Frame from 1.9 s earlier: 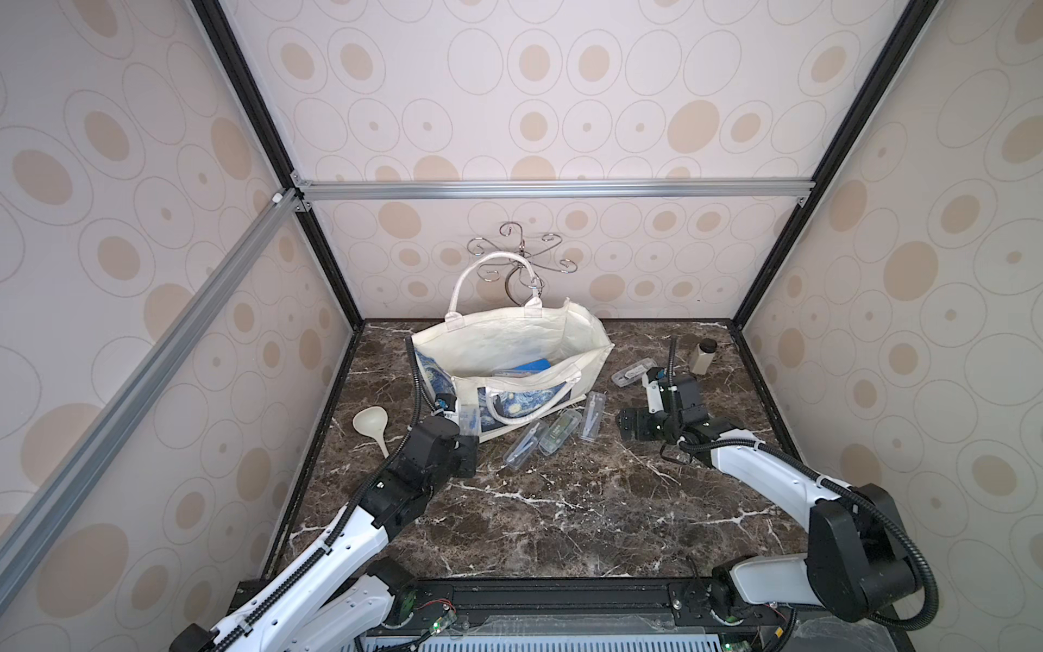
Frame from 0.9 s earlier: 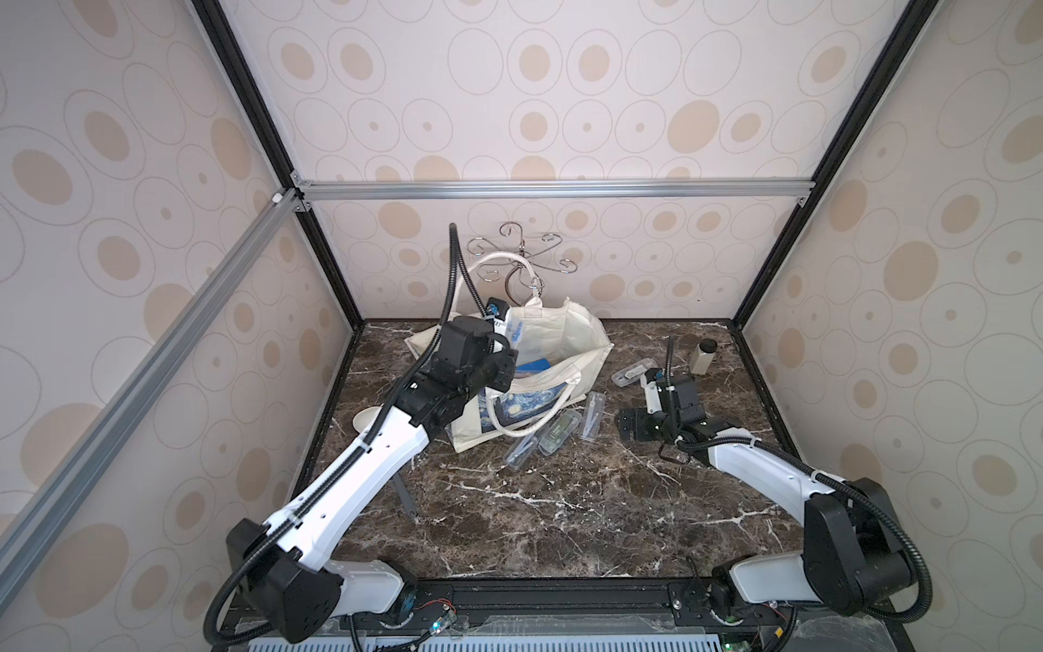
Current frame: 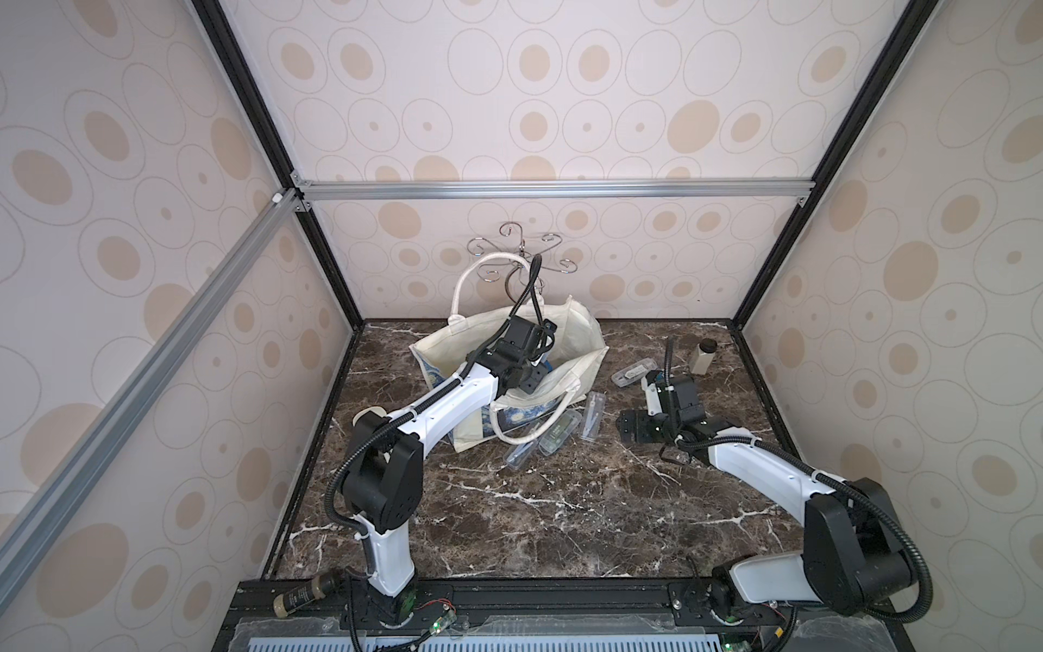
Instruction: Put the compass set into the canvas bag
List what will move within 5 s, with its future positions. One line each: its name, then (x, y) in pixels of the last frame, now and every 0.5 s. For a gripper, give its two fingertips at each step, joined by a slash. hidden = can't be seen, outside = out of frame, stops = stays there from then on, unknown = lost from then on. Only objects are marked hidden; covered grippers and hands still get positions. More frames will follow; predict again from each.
clear compass case with pink insert: (593, 416) (593, 416) (593, 416) (593, 416) (592, 416) (595, 418) (602, 419) (606, 419) (609, 397) (610, 363) (586, 333)
robot's left gripper: (524, 363)/(539, 372) (523, 345)/(551, 360) (537, 358)/(570, 378) (519, 417)/(554, 433) (484, 448)/(521, 456) (473, 457)/(510, 462) (470, 452)/(508, 457) (468, 454)/(507, 459) (460, 449)/(500, 454) stops
robot's right gripper: (618, 423)/(654, 422) (618, 422)/(654, 422) (612, 413)/(641, 416) (592, 415)/(619, 416) (581, 418)/(607, 419) (583, 417)/(607, 418) (593, 419)/(613, 419) (597, 420)/(612, 420) (609, 419)/(625, 419) (617, 386)/(634, 385) (585, 342)/(603, 335)

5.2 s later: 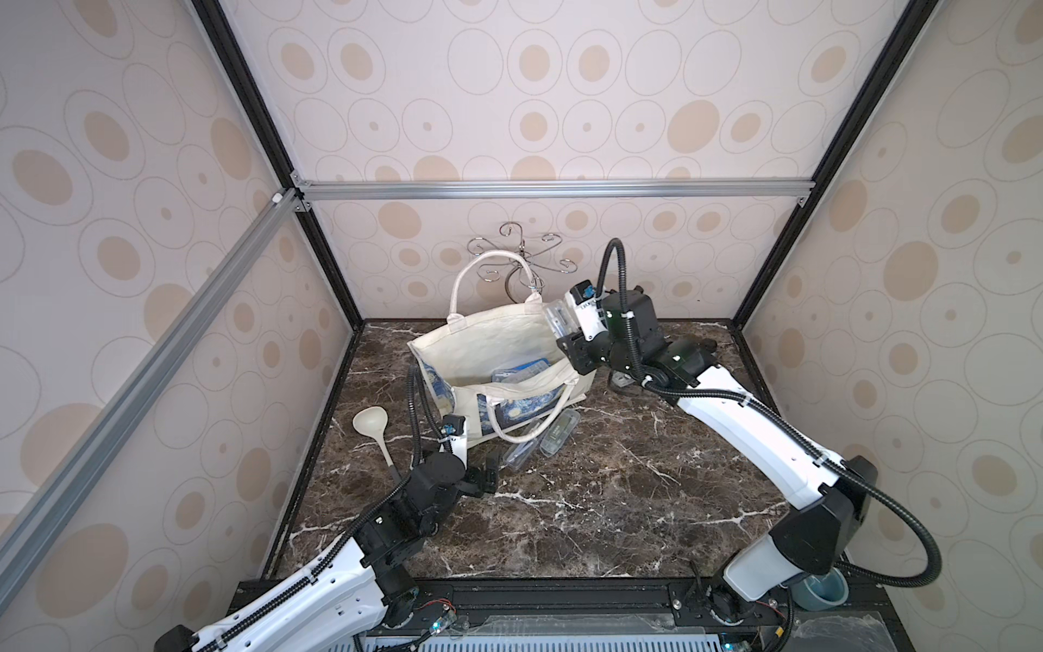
clear compass case with pink insert: (561, 326) (538, 352) (515, 378) stops
robot's left gripper: (460, 445)/(501, 450) (461, 442)/(501, 448) (464, 443)/(504, 448) (465, 443)/(505, 448) (471, 445)/(511, 451) (484, 440)/(524, 450) stops
robot's right gripper: (558, 342)/(574, 333) (514, 376)/(525, 365) (522, 386)/(535, 374) (520, 384)/(537, 369) (547, 338)/(569, 325) (635, 333)/(666, 333) (616, 363)/(652, 367) (618, 349)/(650, 361) (623, 371)/(654, 382) (630, 385)/(660, 394) (631, 380)/(653, 386)

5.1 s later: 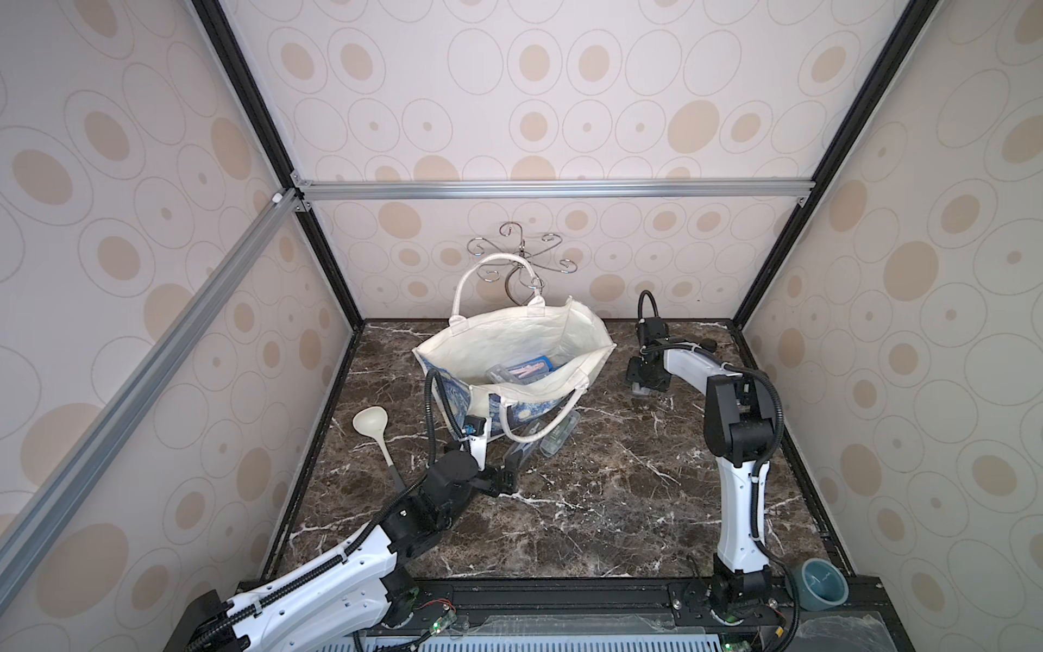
clear compass case with white insert: (642, 375) (643, 376) (645, 374) (648, 352) (629, 319) (558, 326) (512, 360) (513, 373) stops
robot's left gripper: (482, 443)/(522, 453) (482, 443)/(521, 453) (479, 443)/(519, 452) (477, 445)/(517, 454) (480, 443)/(519, 452) (483, 443)/(522, 452) (481, 441)/(520, 450) (481, 441)/(521, 451) (481, 441)/(520, 451) (485, 442)/(524, 453) (532, 438)/(570, 461)
robot's right gripper: (631, 380)/(652, 385) (634, 380)/(649, 384) (635, 388)/(650, 392) (639, 361)/(655, 365) (631, 335)/(648, 336) (552, 329)/(566, 319) (519, 384)/(530, 371) (525, 378)/(539, 363) (526, 354)/(546, 336) (578, 337)/(614, 322) (659, 354)/(703, 360)

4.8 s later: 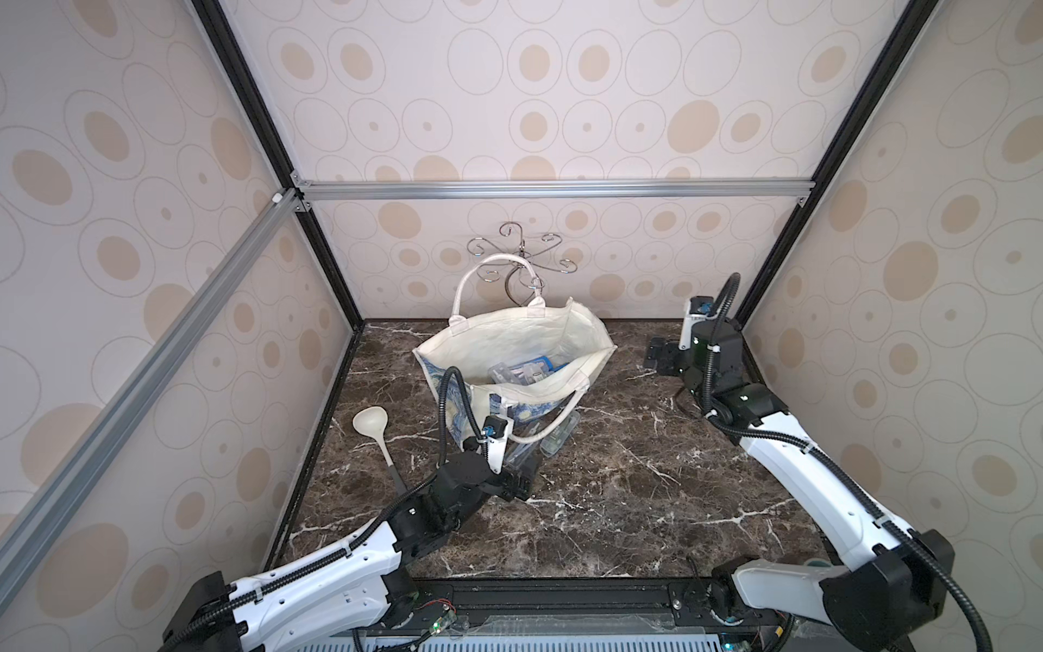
greenish clear compass case: (559, 430) (559, 430) (559, 430) hidden hidden hidden hidden hidden (601, 376) (549, 326) hidden
robot's left gripper: (504, 440)/(543, 458) (564, 440)/(599, 466) (575, 435)/(611, 457) (556, 424)/(591, 437) (553, 426)/(588, 436) (564, 432)/(584, 439) (580, 441)/(595, 449) (601, 437)/(616, 448) (602, 384)/(620, 396) (530, 328)/(549, 335) (525, 355)/(542, 363)
robot's right gripper: (649, 338)/(694, 340) (666, 379)/(707, 387) (670, 398)/(710, 408) (668, 399)/(708, 408) (667, 401)/(707, 411) (668, 403)/(708, 412) (669, 402)/(710, 412) (666, 404)/(706, 414) (662, 405)/(701, 414) stops

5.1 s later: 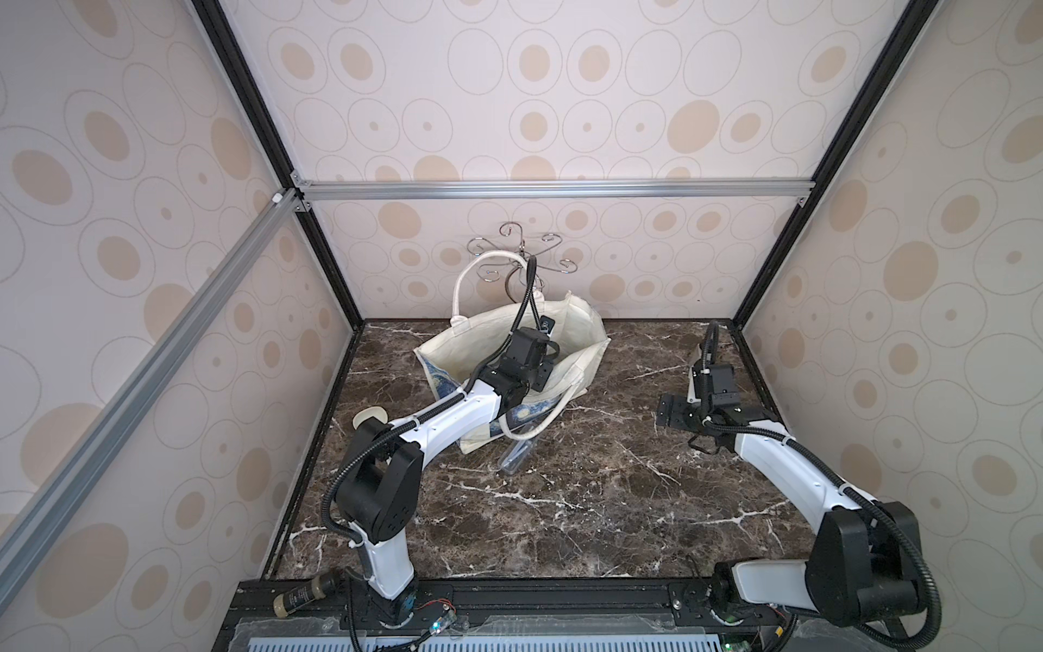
slim bluish clear compass case: (523, 447) (523, 447) hidden hidden hidden hidden hidden hidden hidden (573, 444) (598, 388)
robot's left gripper: (524, 353)/(544, 361) (529, 339)/(556, 350) (584, 358)/(614, 382) (581, 436)/(607, 462) (527, 465)/(558, 485) (499, 461)/(530, 473) (509, 456)/(538, 466) (515, 457)/(531, 462) (535, 470)/(550, 479) (563, 451)/(578, 463) (573, 369)/(591, 381)

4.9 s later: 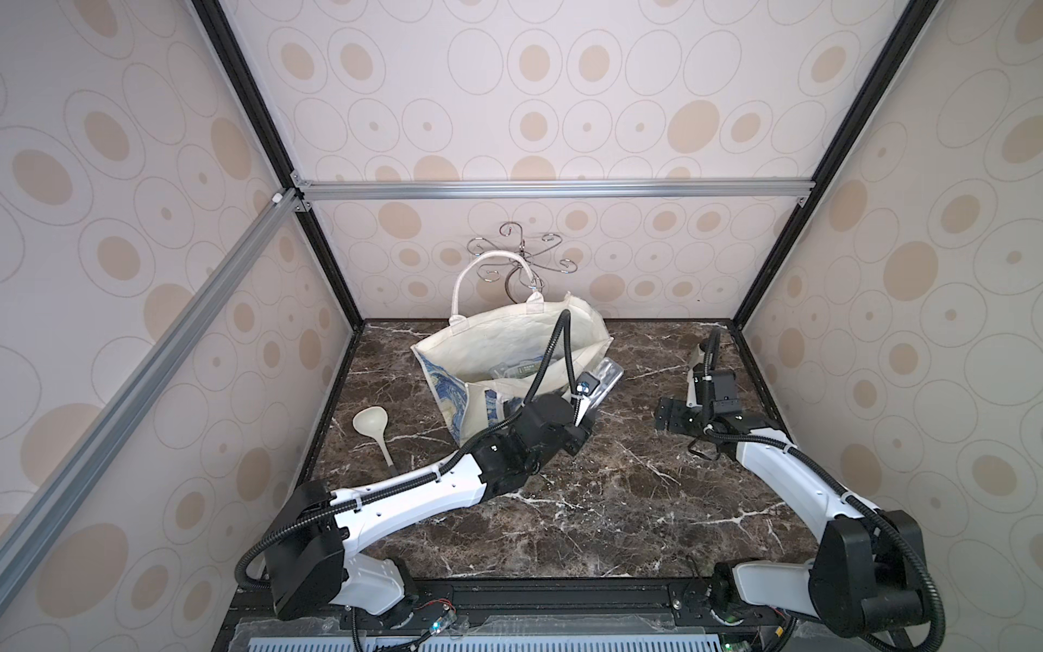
slim bluish clear compass case: (598, 388) hidden hidden hidden hidden (528, 363) stops
robot's left gripper: (577, 395)/(594, 407) (529, 338)/(547, 347) (519, 364)/(533, 374) (517, 363)/(536, 376) (515, 343)/(553, 364) (457, 341)/(506, 349) (376, 431)/(423, 415) (370, 446)/(412, 428) (364, 436)/(404, 417) (379, 420)/(420, 409) (382, 413)/(422, 404)
robot's right gripper: (657, 412)/(695, 419) (657, 412)/(695, 419) (657, 413)/(695, 420) (658, 415)/(696, 423) (658, 415)/(697, 422) (660, 410)/(699, 418) (677, 415)/(719, 419) (665, 415)/(704, 416) stops

